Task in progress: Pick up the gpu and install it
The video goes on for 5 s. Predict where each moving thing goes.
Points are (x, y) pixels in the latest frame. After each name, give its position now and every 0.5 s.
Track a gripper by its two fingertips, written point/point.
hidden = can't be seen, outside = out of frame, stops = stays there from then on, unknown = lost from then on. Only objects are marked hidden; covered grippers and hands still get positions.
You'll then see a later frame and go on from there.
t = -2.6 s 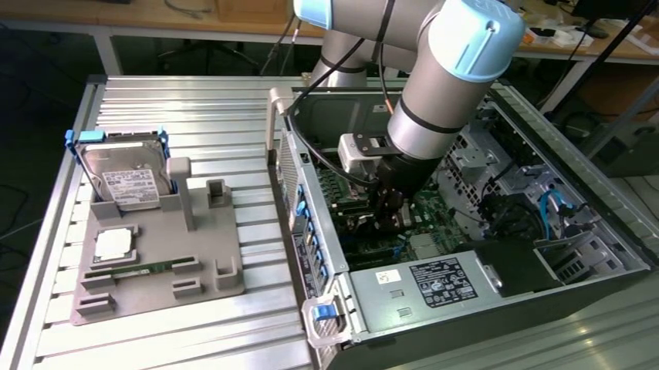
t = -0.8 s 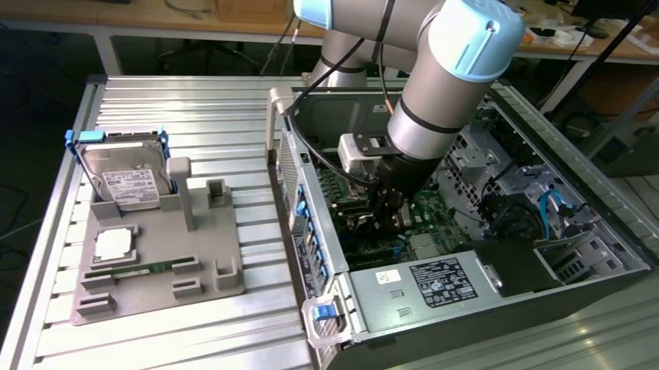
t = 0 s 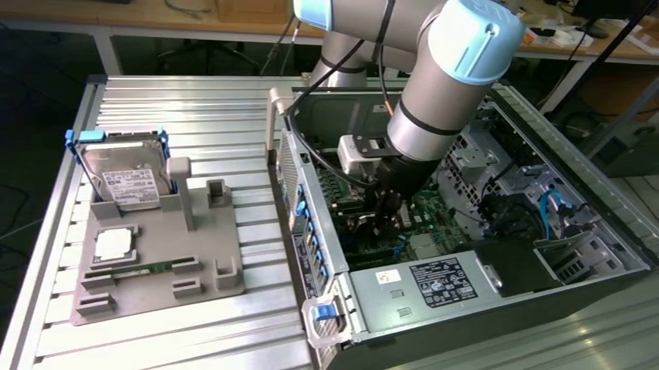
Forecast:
gripper: (365, 214)/(372, 234) (364, 210)/(374, 236) (367, 204)/(377, 230) (372, 194)/(382, 221) (374, 189)/(384, 216) stops

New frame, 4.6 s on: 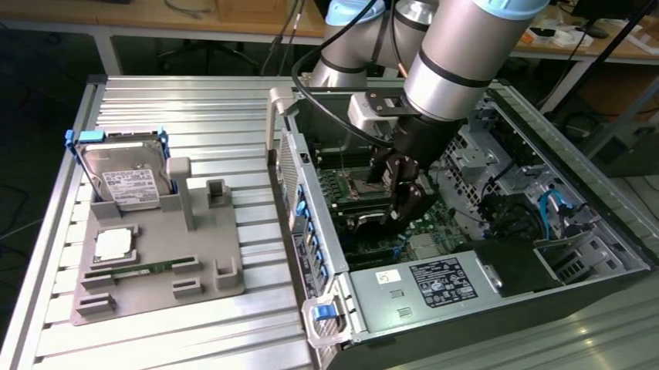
gripper: (373, 182)/(388, 219) (373, 185)/(386, 217) (375, 194)/(382, 211) (377, 199)/(380, 206) (378, 202)/(378, 203) (378, 202)/(378, 203) (378, 202)/(378, 203) (378, 203)/(378, 203) (378, 203)/(378, 203) (375, 202)/(375, 202) (363, 202)/(363, 202)

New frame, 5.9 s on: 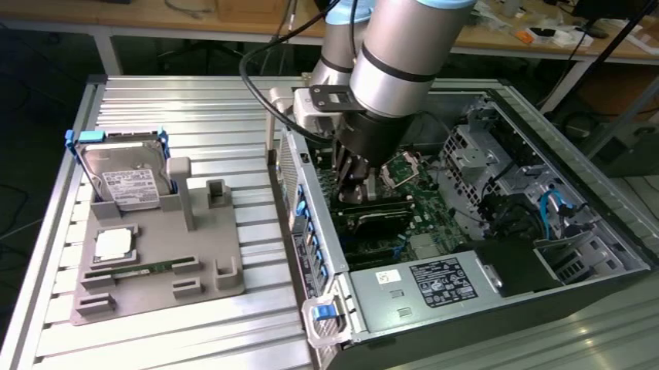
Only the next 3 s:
gripper: (338, 202)/(338, 203) (330, 203)/(330, 203) (324, 203)/(324, 204) stops

